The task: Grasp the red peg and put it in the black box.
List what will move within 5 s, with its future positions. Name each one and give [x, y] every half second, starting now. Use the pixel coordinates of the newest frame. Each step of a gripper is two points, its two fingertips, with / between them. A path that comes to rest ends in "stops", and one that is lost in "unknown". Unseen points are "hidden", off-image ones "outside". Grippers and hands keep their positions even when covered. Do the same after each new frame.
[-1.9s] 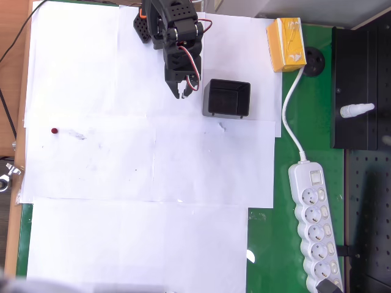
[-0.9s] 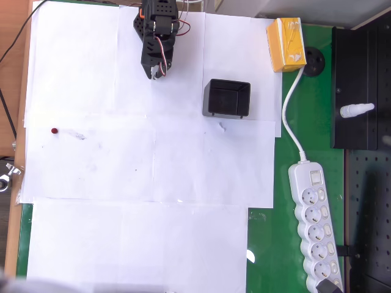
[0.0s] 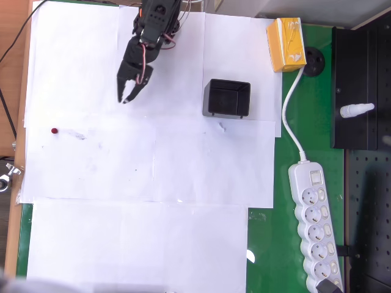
black robot gripper: [120, 102]/[124, 103] [91, 86]/[95, 88] [82, 86]/[85, 88] [67, 102]/[72, 106] [65, 106]/[85, 123] [56, 115]/[86, 137] [50, 124]/[82, 146] [49, 128]/[82, 149] [50, 129]/[77, 148] [50, 129]/[69, 145] [53, 129]/[63, 139]

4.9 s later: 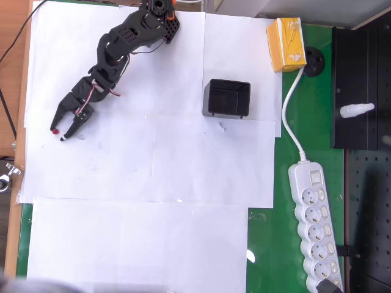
red peg: [56, 131] [64, 128] [72, 125] [116, 114] [183, 98] [220, 96] [227, 105] [225, 112] stops
black robot gripper: [51, 130]/[62, 140] [60, 127]/[69, 135] [69, 124]/[76, 130] [113, 113]/[120, 117] [180, 97]/[186, 100] [217, 94]/[223, 97] [224, 98]/[241, 102] [210, 95]/[240, 98] [183, 87]/[201, 89] [156, 80]/[163, 80] [151, 78]/[155, 78]

